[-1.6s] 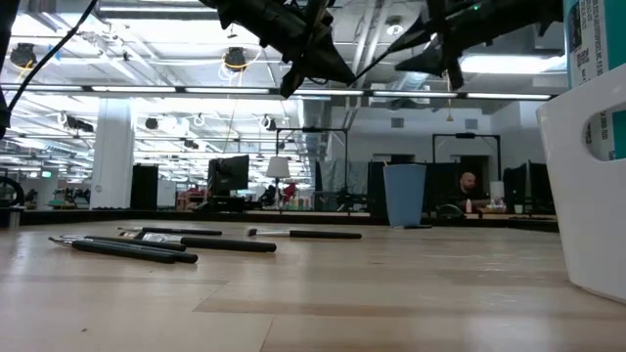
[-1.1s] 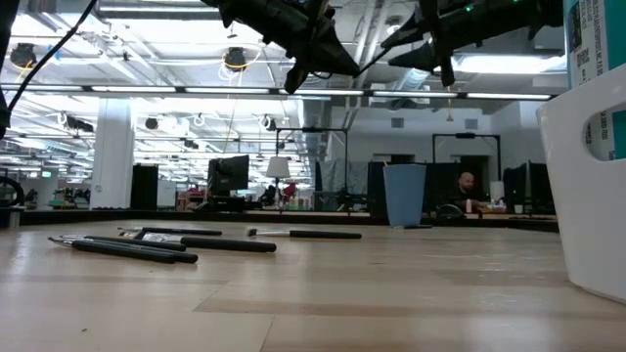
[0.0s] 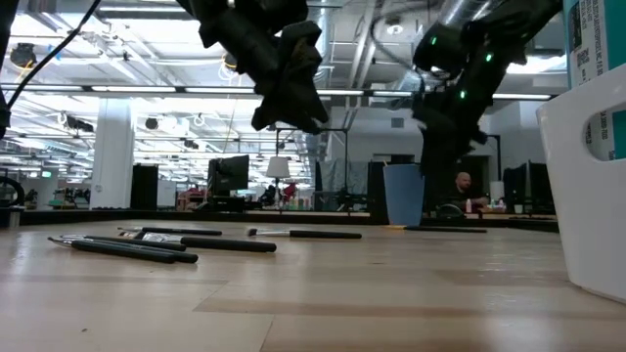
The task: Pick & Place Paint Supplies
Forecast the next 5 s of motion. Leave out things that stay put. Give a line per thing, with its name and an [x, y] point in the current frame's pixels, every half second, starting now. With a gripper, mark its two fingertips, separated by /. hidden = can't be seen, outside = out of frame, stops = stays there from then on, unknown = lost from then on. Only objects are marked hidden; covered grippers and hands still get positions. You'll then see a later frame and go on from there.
short thin black brush: [429, 228] [429, 228] [431, 228] [434, 228] [439, 212] [422, 159] [371, 84] [355, 67] [347, 60] [344, 56] [343, 54]
robot's left gripper: [317, 132]/[324, 122] [316, 134]/[324, 121] [316, 133]/[324, 121] [316, 134]/[324, 121] [317, 132]/[326, 119] [342, 96]/[349, 83] [316, 60]/[318, 30] [326, 71]/[330, 44] [325, 60]/[328, 34] [327, 52]/[330, 28] [330, 42]/[331, 31]
robot's right gripper: [421, 175]/[432, 176] [437, 217]/[443, 214] [452, 233]/[457, 230] [464, 237]/[464, 237] [450, 215]/[450, 215] [408, 142]/[408, 142] [377, 87]/[377, 87] [359, 74]/[359, 74] [352, 71]/[352, 71] [350, 64]/[350, 64] [350, 62]/[350, 62]

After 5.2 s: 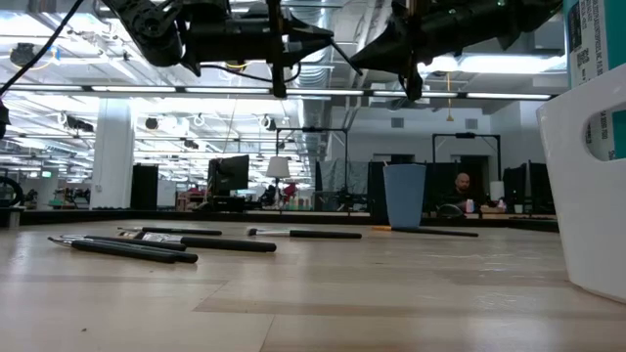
long black paintbrush with orange bristles: [425, 231] [425, 231] [424, 231] [424, 232] [424, 232] [424, 232] [424, 232] [424, 232] [424, 232] [425, 231] [409, 232]
short thin black brush: [343, 54] [359, 79] [375, 105] [390, 130] hidden hidden hidden hidden hidden hidden hidden
robot's left gripper: [332, 38]/[333, 37] [341, 21]/[341, 21] [384, 68]/[384, 68] [387, 101]/[387, 101] [388, 116]/[388, 116] [388, 123]/[393, 120] [372, 88]/[383, 79] outside outside stops
robot's right gripper: [351, 63]/[351, 63] [375, 37]/[376, 44] [427, 19]/[429, 26] [431, 29]/[433, 36] [431, 34]/[433, 40] [432, 54]/[435, 60] [431, 119]/[436, 124] [382, 171]/[392, 173] [376, 228]/[384, 226] [392, 243]/[395, 243] [390, 239]/[390, 239]

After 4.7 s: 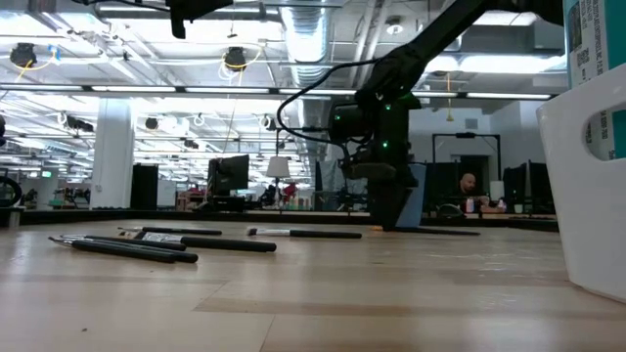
long black paintbrush with orange bristles: [425, 231] [398, 232] [371, 233] stops
robot's left gripper: outside outside [228, 14]/outside [286, 139]/[290, 126] [301, 195]/[306, 187] [309, 199]/[314, 196] [312, 209]/[316, 206] [311, 207]/[317, 205] [286, 229]/[295, 227] [283, 233]/[290, 231] [284, 213]/[292, 205]
robot's right gripper: [393, 244]/[394, 244] [364, 202]/[365, 202] [355, 135]/[355, 135] [369, 95]/[370, 96] [377, 77]/[379, 81] [379, 77]/[381, 82] outside outside outside outside [376, 58]/[380, 75]

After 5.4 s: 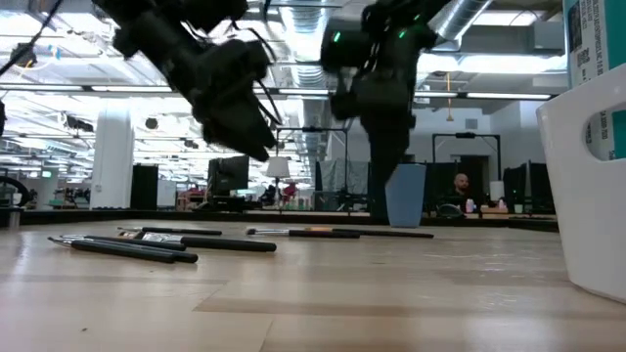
robot's left gripper: [268, 160]/[275, 147] [260, 126]/[268, 113] stops
robot's right gripper: [376, 184]/[379, 188] [408, 242]/[406, 241] [395, 230]/[395, 230] [395, 216]/[395, 217] [407, 239]/[408, 240] [407, 234]/[409, 236] [397, 233]/[400, 234] [402, 242]/[406, 243] [420, 254]/[422, 253] [418, 259]/[420, 257] [413, 257]/[413, 256]

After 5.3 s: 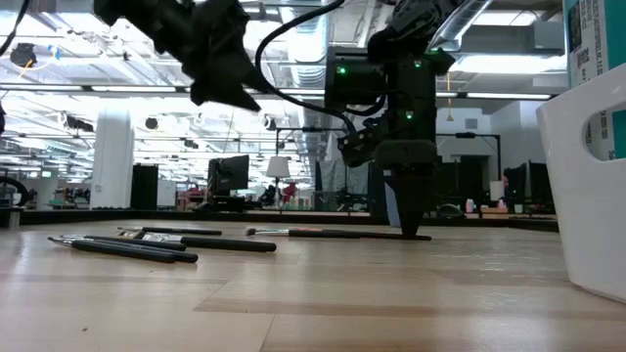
long black paintbrush with orange bristles: [362, 235] [363, 184] [350, 106] [331, 34] [315, 8] [286, 74] [255, 161] [230, 230] stops
robot's left gripper: [260, 110]/[269, 93] [246, 56]/[254, 35] [261, 6]/outside [277, 15]/outside [301, 30]/[300, 2] [302, 14]/outside outside outside outside outside outside
robot's right gripper: [413, 250]/[413, 250] [402, 207]/[402, 207] [363, 116]/[363, 116] [352, 44]/[352, 44] [350, 40]/[350, 40] [361, 71]/[361, 71] outside/[308, 18] outside outside [300, 48]/[304, 75] [278, 199]/[285, 205]

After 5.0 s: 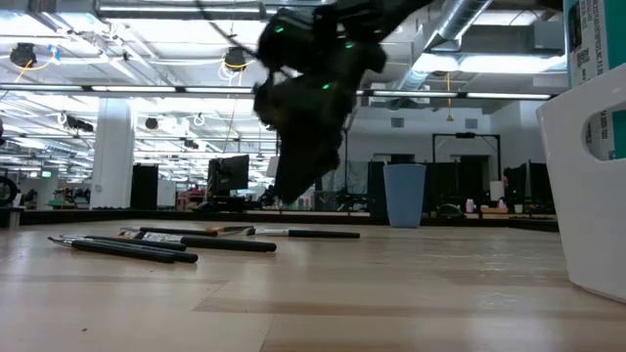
round black brush with silver ferrule: [303, 234] [303, 234] [312, 232] [303, 184] [296, 100] [330, 95] [362, 124] [394, 154] [394, 189] stops
robot's left gripper: outside outside outside outside outside outside outside outside outside outside [147, 93]/[142, 63]
robot's right gripper: [278, 199]/[285, 205] [265, 240]/[271, 239] [281, 263]/[282, 263] [270, 175]/[270, 175] [273, 79]/[273, 79] [345, 70]/[345, 70] [399, 93]/[399, 93] [403, 117]/[403, 117] [398, 110]/[399, 111] [371, 18]/[375, 35] [312, 64]/[319, 78]

